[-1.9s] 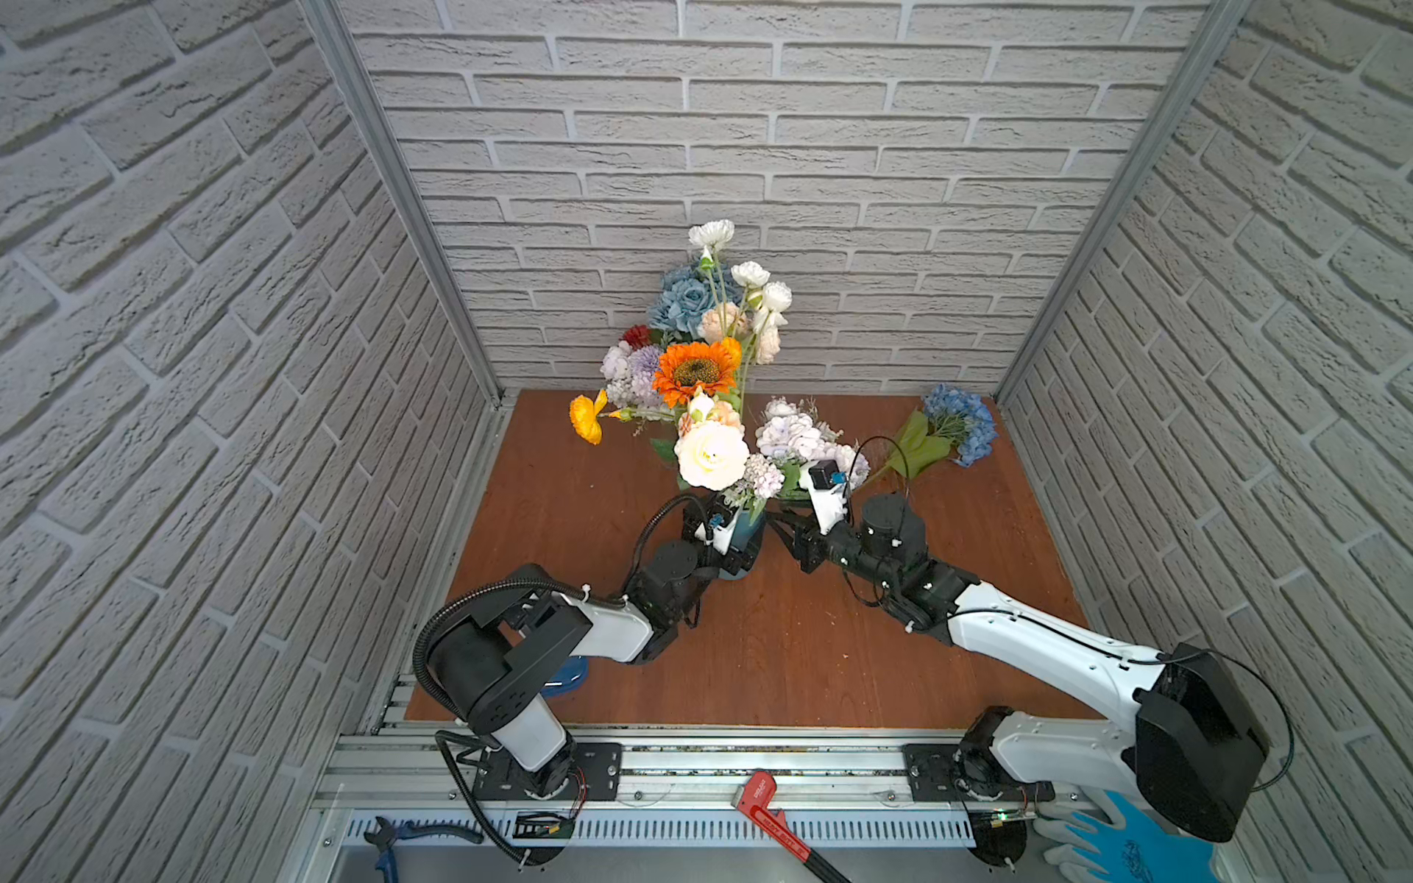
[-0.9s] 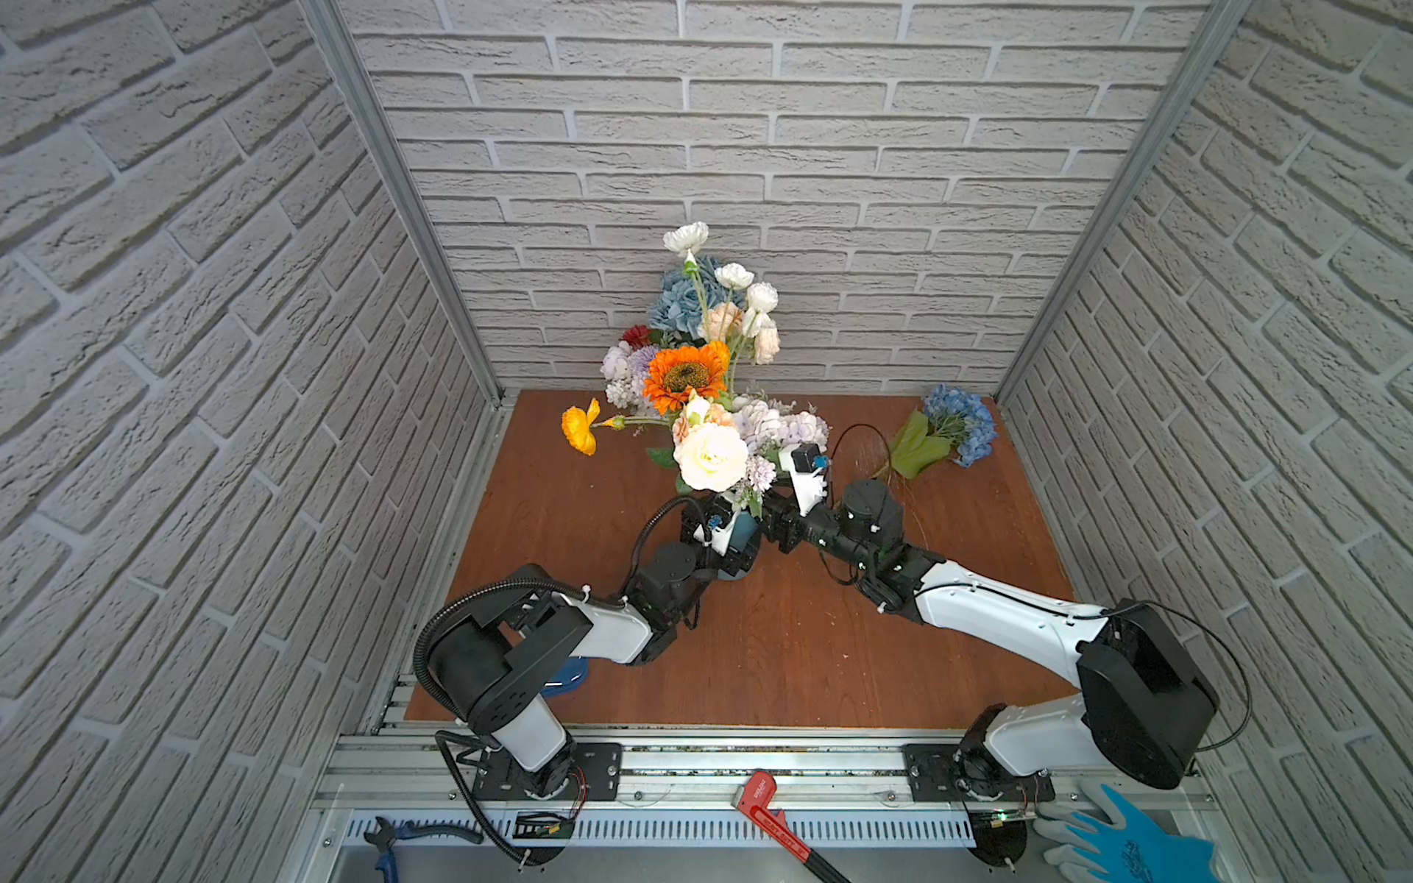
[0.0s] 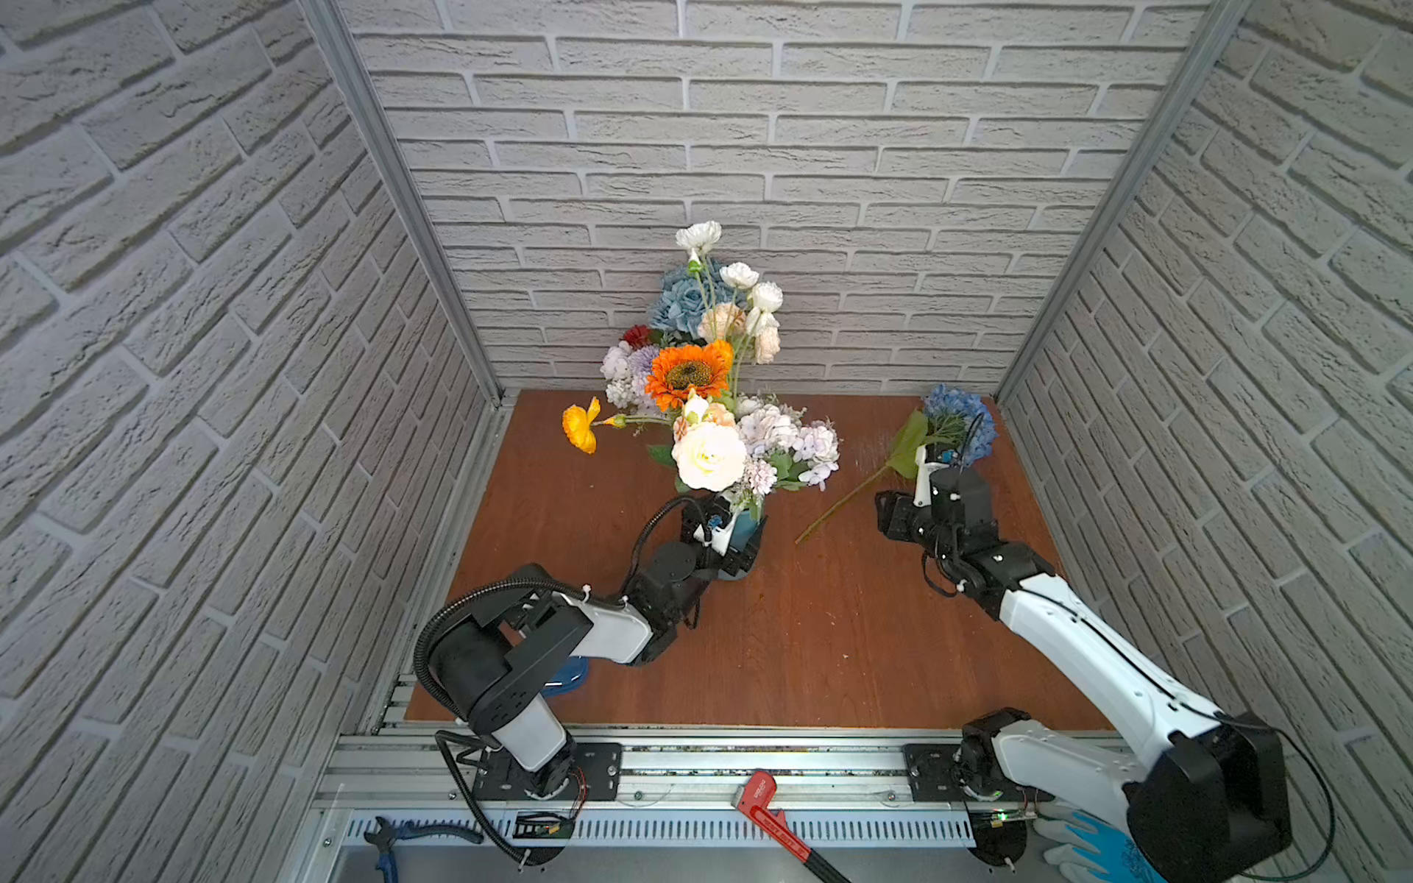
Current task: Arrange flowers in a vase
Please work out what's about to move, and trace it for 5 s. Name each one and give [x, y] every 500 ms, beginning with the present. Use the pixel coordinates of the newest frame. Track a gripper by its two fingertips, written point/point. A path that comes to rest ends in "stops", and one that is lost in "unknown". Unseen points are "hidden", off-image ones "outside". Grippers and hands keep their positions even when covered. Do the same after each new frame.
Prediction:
blue hydrangea stem: [936, 437] [936, 437] [936, 437] [935, 431] [935, 405] [975, 319] [927, 267] [918, 269] [909, 271] [855, 316] [839, 369]
robot's right gripper: [876, 496]/[906, 501] [879, 459]/[903, 474] [868, 465]/[887, 482] [876, 470]/[879, 474] [889, 459]/[892, 461] [913, 407]/[916, 409] [851, 409]/[853, 407] [789, 414]/[791, 410] [798, 401]/[801, 397] [782, 435]/[784, 431] [773, 468]/[776, 465]

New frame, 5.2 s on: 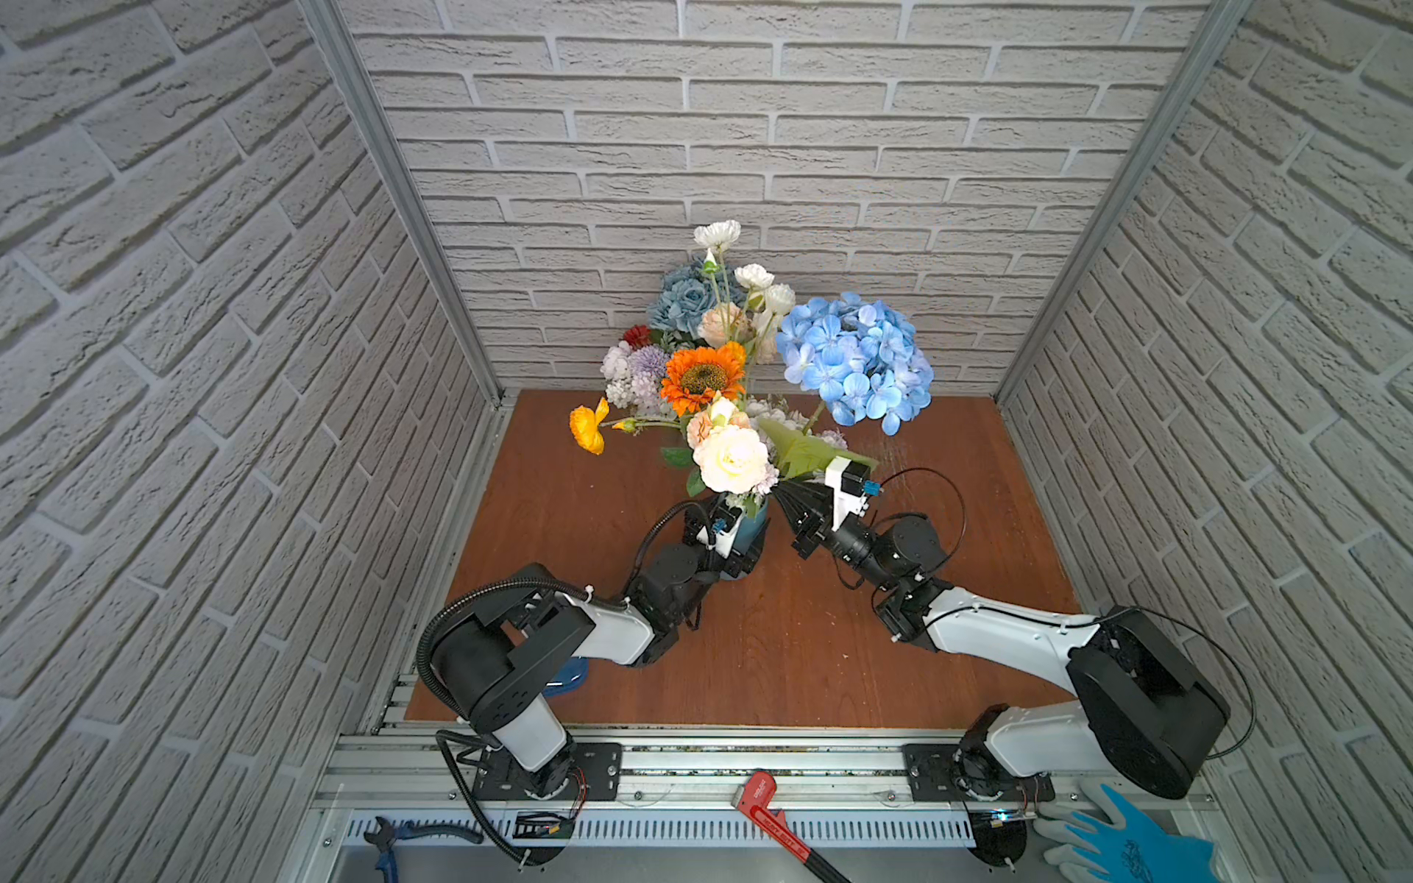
blue hydrangea stem: [837, 386] [826, 409] [817, 401] [799, 406] [783, 411] [778, 414] [774, 415] [765, 411] [763, 414] [762, 404] [763, 396]
orange sunflower stem: [709, 400] [712, 402] [706, 402] [694, 403] [682, 406] [676, 410] [673, 413] [668, 414] stops
cream rose stem: [726, 455] [733, 457] [732, 456] [717, 454] [703, 457] [696, 463] [692, 466] [691, 464] [690, 464] [693, 451] [698, 445]
yellow poppy stem: [609, 433] [612, 433] [608, 432] [598, 434] [588, 442] [583, 448] [581, 450] [581, 447] [581, 446] [578, 447] [579, 460]
white ranunculus spray: [744, 313] [743, 313] [738, 313] [727, 314] [713, 317] [704, 319] [700, 320] [702, 320] [703, 320] [693, 320] [674, 323]
robot's left gripper: [725, 492]/[767, 519] [725, 492]/[767, 520] [724, 492]/[766, 519] [720, 495]/[763, 520] [717, 497]/[760, 521] [716, 498]/[759, 522] [714, 499]/[758, 523] [714, 499]/[758, 523] [714, 500]/[758, 523] [705, 520]/[753, 549] [693, 538]/[741, 569]
robot's right gripper: [769, 483]/[771, 480] [770, 511]/[788, 490] [784, 528]/[804, 509] [802, 556]/[825, 541] [783, 568]/[806, 551] [782, 542]/[802, 523] [754, 515]/[770, 495] [740, 497]/[748, 490] [737, 505]/[740, 502] [739, 539]/[772, 508] [721, 543]/[758, 513]

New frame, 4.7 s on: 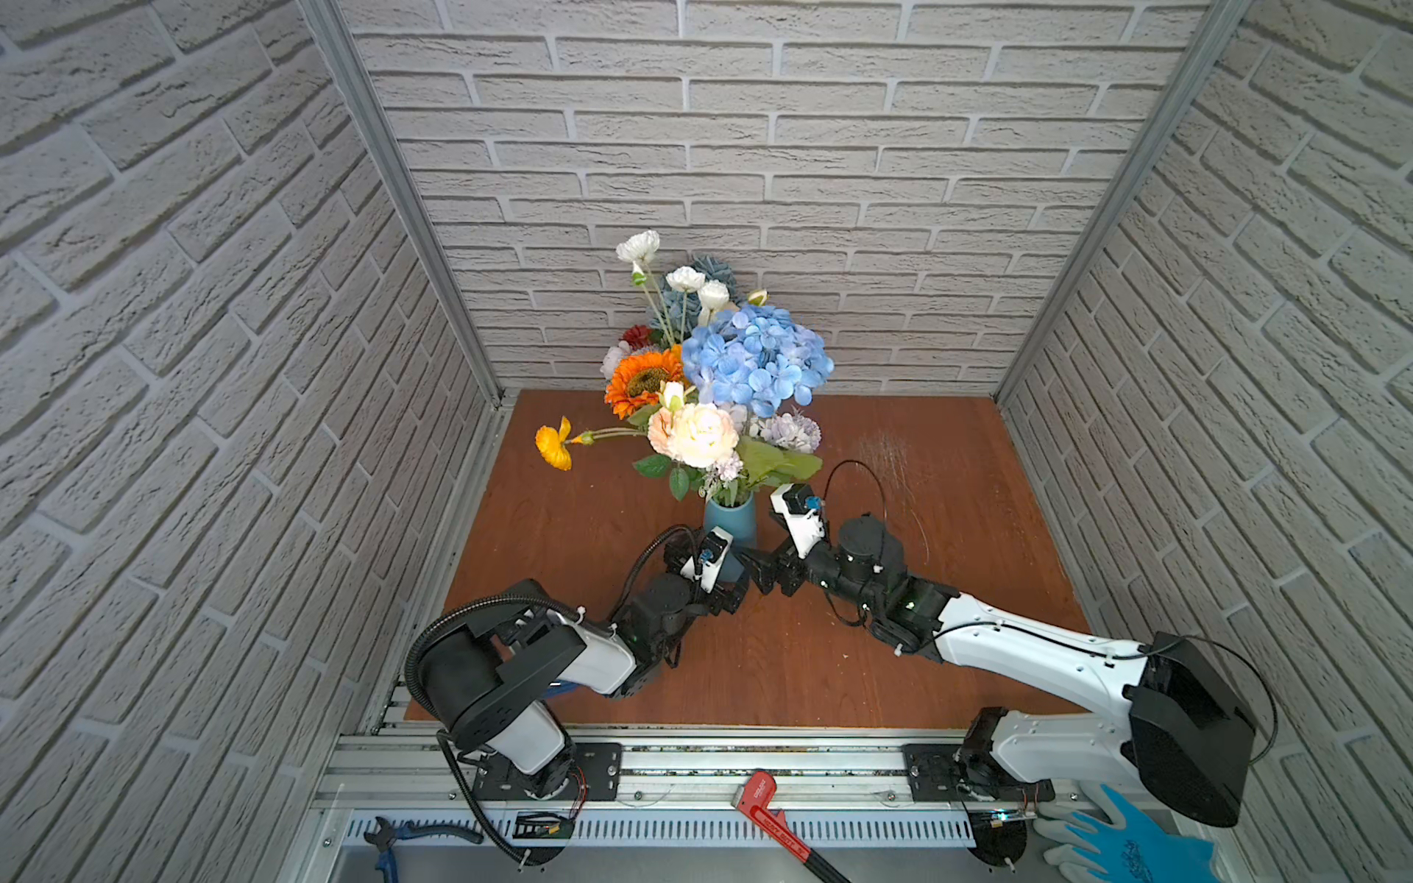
blue hydrangea stem: [759, 391] [766, 400] [759, 391] [753, 384] [761, 390] [824, 347] [842, 325] [852, 308] [843, 316] stops
pale pink flower sprig: [764, 448] [762, 453] [760, 447] [759, 442] [768, 448] [824, 409] [832, 384] [835, 365] stops
teal vase: [729, 539] [729, 539] [729, 539] [729, 541] [739, 545] [804, 516] [805, 480] [800, 449] stops
orange sunflower stem: [660, 406] [665, 408] [663, 408] [662, 408] [668, 417] [737, 370] [752, 341] [761, 319] stops
cream rose stem: [698, 439] [698, 448] [698, 448] [700, 446] [706, 456] [760, 393] [781, 369] [795, 352] [788, 355] [785, 347] [779, 344]
yellow poppy stem: [576, 448] [581, 468] [579, 465] [580, 464] [591, 474] [662, 423] [683, 399] [696, 378] [687, 369] [688, 359] [689, 355]
white ranunculus spray: [684, 320] [667, 325] [665, 323] [667, 320] [673, 326] [706, 310] [713, 283] [720, 259] stops
robot's left gripper: [704, 530]/[751, 561] [683, 542]/[732, 572] [671, 546]/[720, 574] [667, 545]/[717, 572] [659, 541]/[710, 566] stops
robot's right gripper: [732, 548]/[768, 515] [716, 533]/[754, 505] [706, 521]/[748, 491] [699, 508]/[737, 483] [711, 511]/[748, 485] [776, 477]/[814, 457] [789, 436]/[827, 420] [780, 413]/[817, 396] [776, 417]/[812, 400] [778, 405]/[822, 385] [783, 426]/[826, 406]

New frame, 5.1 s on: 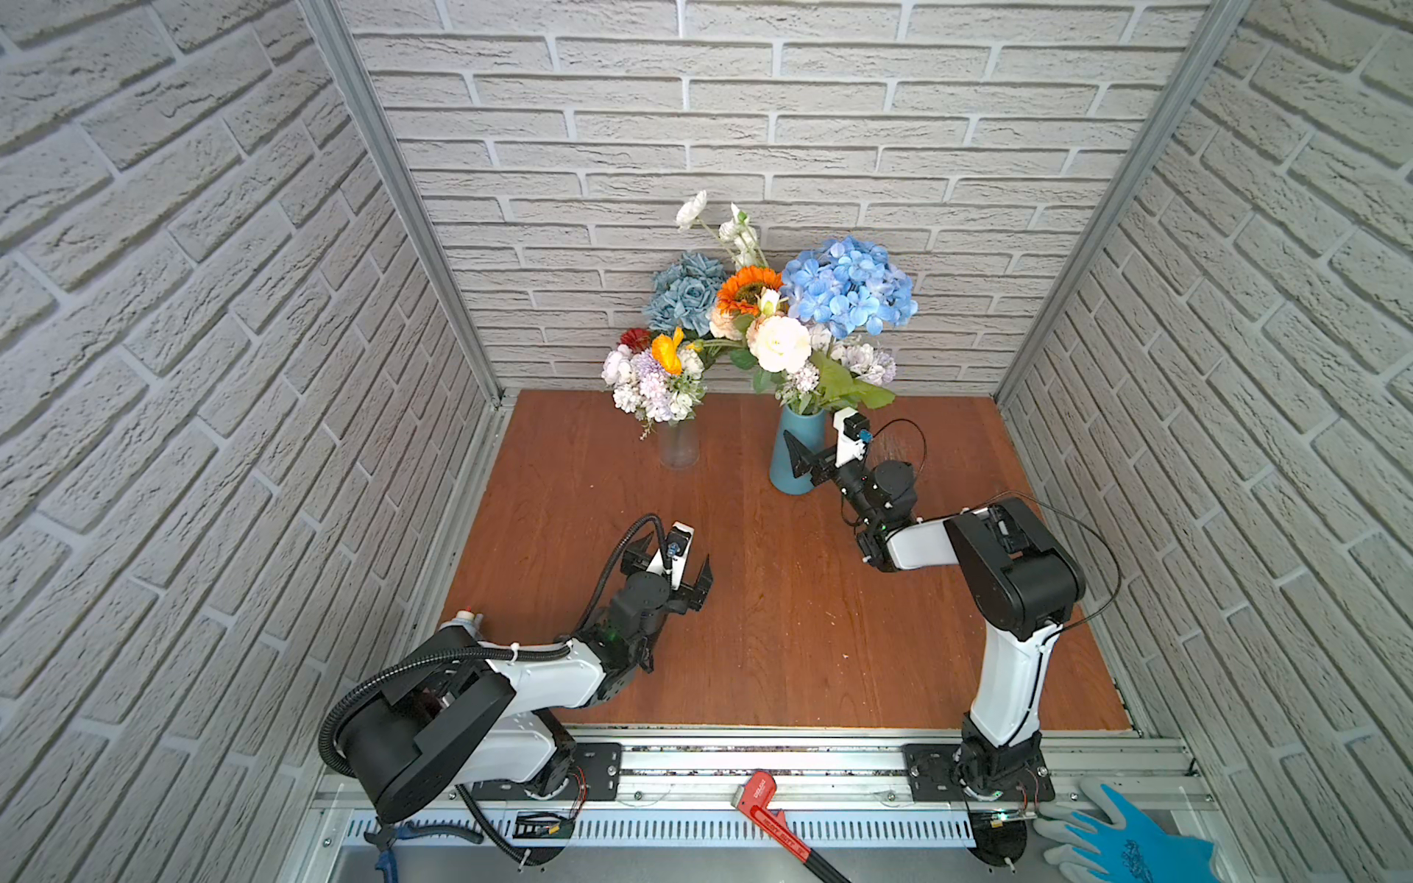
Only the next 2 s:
robot's left gripper: [654, 534]/[705, 556] [638, 500]/[695, 517] [534, 501]/[594, 496] [524, 518]/[580, 513] [530, 523]/[584, 519]
robot's right gripper: [787, 431]/[830, 411] [816, 468]/[862, 452] [884, 501]/[940, 498] [881, 526]/[932, 521] [878, 523]/[928, 516]

